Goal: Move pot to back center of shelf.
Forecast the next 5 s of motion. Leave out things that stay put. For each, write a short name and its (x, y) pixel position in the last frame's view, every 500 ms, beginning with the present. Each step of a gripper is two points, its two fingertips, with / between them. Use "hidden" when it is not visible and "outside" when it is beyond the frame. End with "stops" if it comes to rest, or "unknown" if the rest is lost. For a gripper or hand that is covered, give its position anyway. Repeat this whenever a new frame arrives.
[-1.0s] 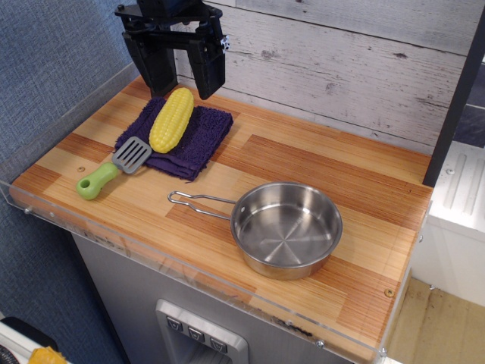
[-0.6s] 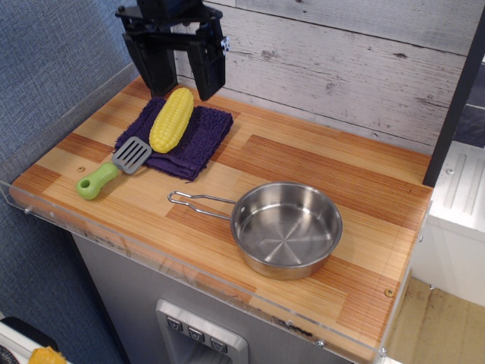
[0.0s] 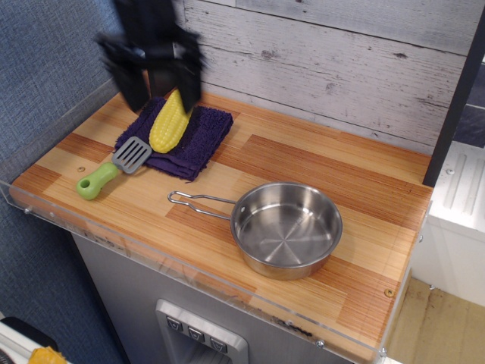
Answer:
steel pot with wire handle: (283, 229) (283, 229) (283, 229) (283, 229) (259, 224) (231, 204) (239, 163) (276, 143) (299, 158) (305, 160) (311, 162)
black gripper: (136, 110)/(189, 111) (234, 167)/(287, 181) (263, 209)/(317, 232) (276, 248)/(328, 277) (279, 253)/(306, 272) (261, 223)/(273, 232) (266, 178)/(277, 185) (300, 161)/(309, 169) (318, 182)/(327, 191) (318, 185)/(334, 201) (318, 189)/(341, 212)

